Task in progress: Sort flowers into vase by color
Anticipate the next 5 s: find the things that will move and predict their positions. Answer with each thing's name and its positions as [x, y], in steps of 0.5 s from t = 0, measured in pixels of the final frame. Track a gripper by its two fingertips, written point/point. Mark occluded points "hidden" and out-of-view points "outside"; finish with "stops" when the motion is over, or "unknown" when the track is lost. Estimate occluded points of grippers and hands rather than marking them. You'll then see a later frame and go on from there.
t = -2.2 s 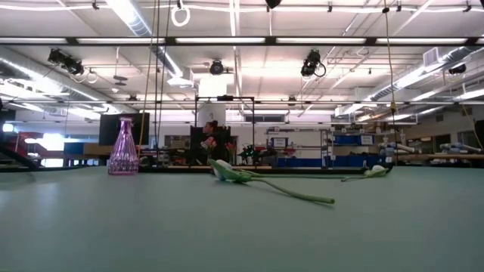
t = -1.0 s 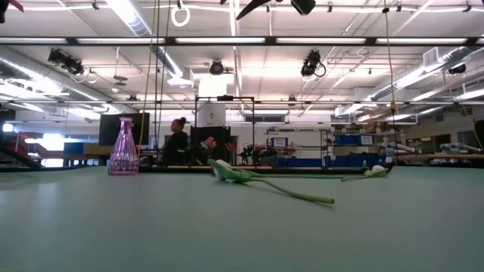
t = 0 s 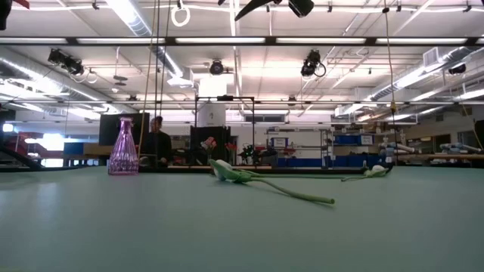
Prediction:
flower with long green stem: hidden hidden hidden hidden hidden hidden hidden [453, 209] [439, 211] [434, 209] [424, 205]
robot's left gripper: outside outside outside outside outside [123, 3]/outside [152, 24]/outside [160, 28]/outside [165, 37]/[166, 10] [167, 39]/[168, 14] [168, 36]/[168, 16]
robot's right gripper: [220, 7]/[234, 22] [218, 13]/[233, 28] [239, 28]/[257, 41] [363, 57]/[392, 56] outside outside outside outside outside outside outside

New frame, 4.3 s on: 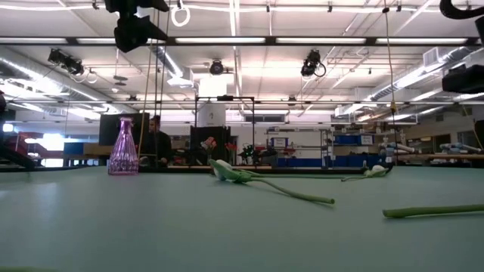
flower with long green stem: [439, 210] [428, 206] [417, 202] hidden [231, 36] [232, 38] [233, 40] [222, 40] [202, 36] [180, 26] [158, 17]
robot's left gripper: [167, 39]/[168, 12] [168, 37]/[169, 15] [168, 35]/[168, 17] [175, 24]/[171, 5] outside outside outside outside outside outside outside

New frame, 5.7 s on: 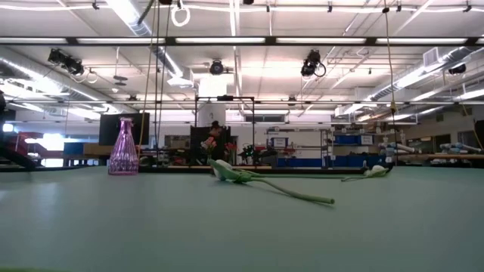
flower with long green stem: [146, 11] [165, 20] [183, 28] [198, 35] hidden hidden hidden hidden hidden hidden hidden
robot's right gripper: outside outside outside outside outside outside/[174, 2] outside/[163, 9] outside outside outside/[157, 1] outside/[154, 10]

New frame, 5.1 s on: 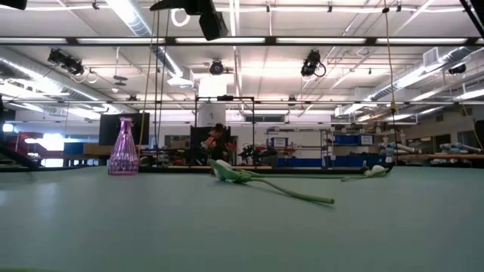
white tulip with green leaves: [259, 181] [259, 181] [259, 181] [259, 181] [259, 181] [259, 181] [259, 181] [253, 171] [225, 116] [206, 65] [204, 56]
robot's left gripper: outside outside outside outside [141, 40]/[142, 21] [158, 76]/[165, 59] [160, 110]/[168, 96] [156, 114]/[165, 100] [157, 112]/[166, 98] [198, 58]/[201, 39] [202, 40]/[203, 30]
robot's right gripper: outside/[153, 10] outside/[148, 7] [148, 23]/[161, 44] [219, 65]/[235, 76] [249, 101]/[261, 109] [239, 136]/[251, 145] [232, 159]/[244, 167] [246, 185]/[249, 186] [209, 104]/[209, 104] [200, 56]/[200, 56] [199, 45]/[199, 45]

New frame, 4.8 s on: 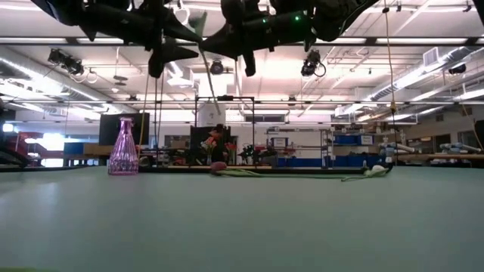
purple glass vase: [123, 151] [123, 151] [123, 151] [123, 151] [123, 151] [123, 151] [123, 151] [123, 151] [123, 151] [114, 150] [87, 158]
white tulip with green leaves: [204, 57] [203, 54] [201, 47] [199, 40] [171, 47] [143, 42] [140, 44] [139, 44] [135, 44] [137, 46] [140, 47]
robot's left gripper: [199, 54]/[201, 40] [202, 37]/[202, 31] [199, 16]/[199, 16] [196, 11]/[196, 11] [175, 42]/[175, 42] [148, 32]/[148, 32] [144, 35]/[144, 34] [143, 35]/[143, 35] [141, 32]/[141, 32] [143, 42]/[143, 42] [145, 38]/[145, 37]
robot's right gripper: [199, 45]/[199, 45] [198, 43]/[199, 43] [196, 50]/[200, 64] [197, 48]/[197, 49] [200, 61]/[203, 70] [207, 77]/[210, 86] [209, 79]/[212, 88] stops

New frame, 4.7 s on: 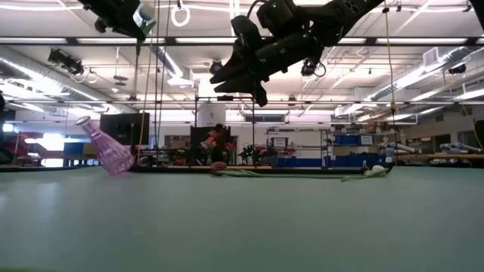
purple glass vase: [109, 149] [76, 162] [76, 162] [76, 162] [76, 162] [76, 162] [76, 162] [76, 162] [82, 153] [90, 138] [95, 122]
white tulip with green leaves: [139, 47] [145, 48] [166, 57] [170, 87] [159, 115] [156, 160] [155, 175] stops
robot's left gripper: [144, 38]/[144, 38] [148, 37]/[148, 37] [177, 44]/[177, 43] [191, 73]/[191, 72] [191, 99]/[192, 93] [139, 113]/[144, 106] [68, 135]/[77, 136] [50, 150]/[63, 154] [44, 171]/[55, 175] [49, 156]/[53, 158] [57, 118]/[58, 119]
robot's right gripper: [210, 81]/[213, 89] [210, 81]/[214, 90] [212, 87]/[217, 96] [220, 99]/[227, 110] [230, 105]/[237, 116] [240, 110]/[248, 121] [258, 129]/[265, 136] [265, 134]/[272, 140] [266, 135]/[273, 140] [267, 134]/[274, 140] [264, 128]/[271, 136]

